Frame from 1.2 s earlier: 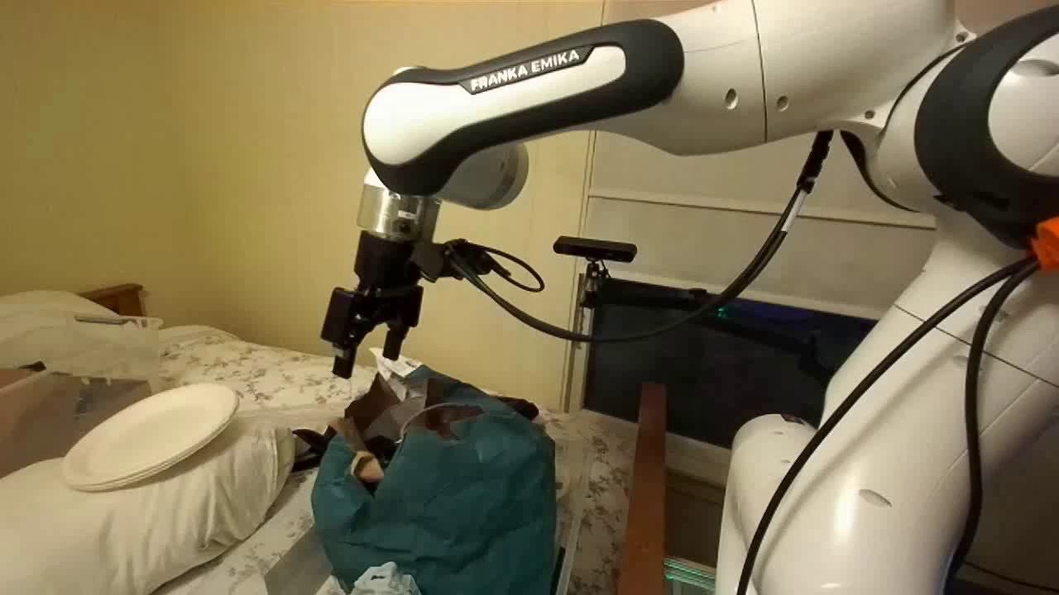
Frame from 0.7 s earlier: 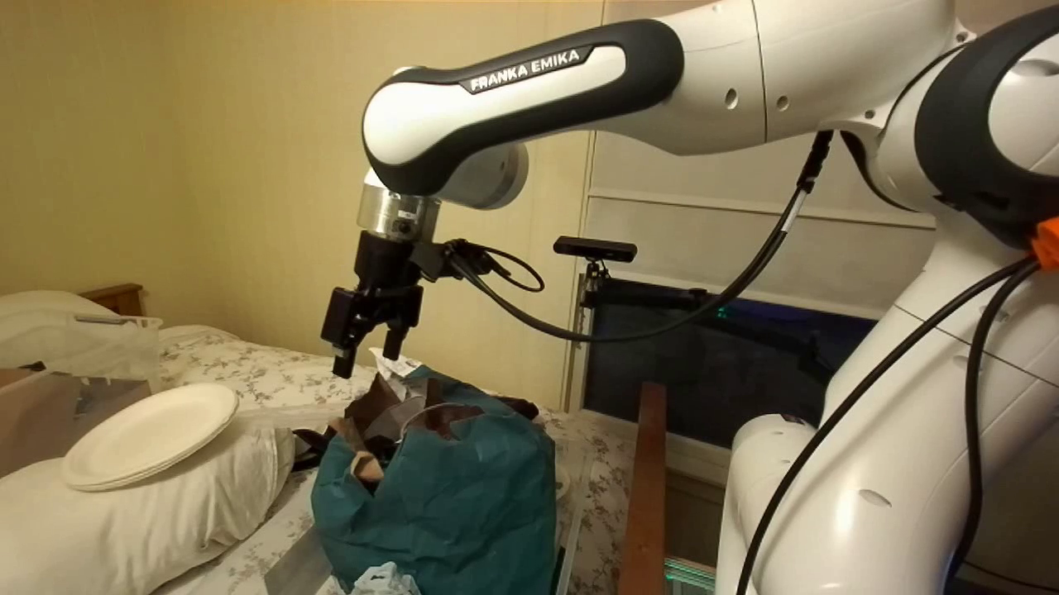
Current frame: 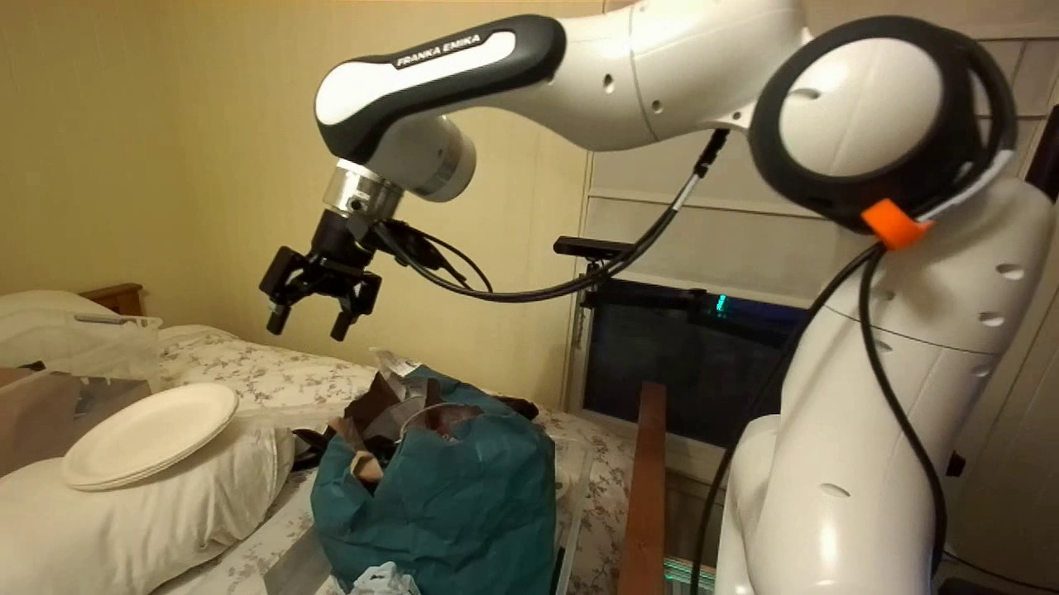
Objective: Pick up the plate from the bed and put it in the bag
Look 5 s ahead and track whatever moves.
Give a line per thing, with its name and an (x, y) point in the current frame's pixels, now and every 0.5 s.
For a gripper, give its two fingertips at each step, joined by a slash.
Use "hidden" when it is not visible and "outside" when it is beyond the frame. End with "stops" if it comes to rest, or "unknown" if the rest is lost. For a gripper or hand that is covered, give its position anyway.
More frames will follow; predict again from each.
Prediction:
white paper plate stack: (151, 436) (151, 436) (151, 436) (151, 436) (149, 436) (143, 431) (130, 404) (135, 382) (184, 398) (212, 420) (227, 446)
gripper: (336, 339)/(278, 333) (274, 353)/(213, 341) (263, 384)/(207, 373) (253, 412)/(199, 400) (232, 437)/(189, 427) (215, 429)/(199, 425) (199, 379)/(191, 376) (221, 339)/(210, 338) (255, 324)/(243, 326) (282, 333)/(271, 337) (285, 345)/(274, 349)

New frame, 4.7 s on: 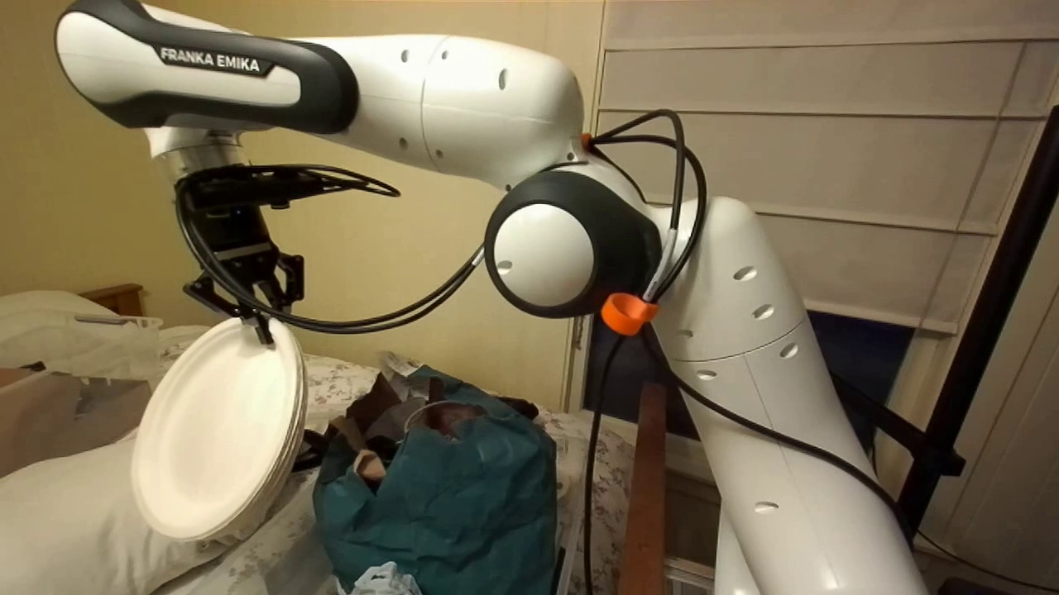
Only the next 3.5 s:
white paper plate stack: (218, 430) (234, 461) (299, 494) (327, 523) (339, 552) (314, 589) (304, 593) hidden
gripper: (283, 336)/(273, 340) (291, 357)/(280, 363) (335, 386)/(325, 392) (356, 435)/(349, 444) (355, 440)/(348, 448) (315, 505)/(308, 515) (312, 529)/(295, 562) (309, 409)/(278, 469)

